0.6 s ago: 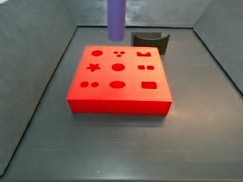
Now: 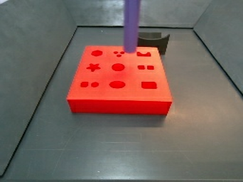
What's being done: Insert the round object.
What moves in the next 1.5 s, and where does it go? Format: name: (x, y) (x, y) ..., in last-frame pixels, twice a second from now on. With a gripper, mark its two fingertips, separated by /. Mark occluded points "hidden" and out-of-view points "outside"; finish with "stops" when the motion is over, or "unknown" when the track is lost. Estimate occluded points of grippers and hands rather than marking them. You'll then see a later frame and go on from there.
purple cylinder: (131, 18) (126, 32) (119, 40) (113, 46)
robot gripper: outside (117, 16)/(135, 16) (109, 25)/(127, 26) (103, 32)/(121, 32)

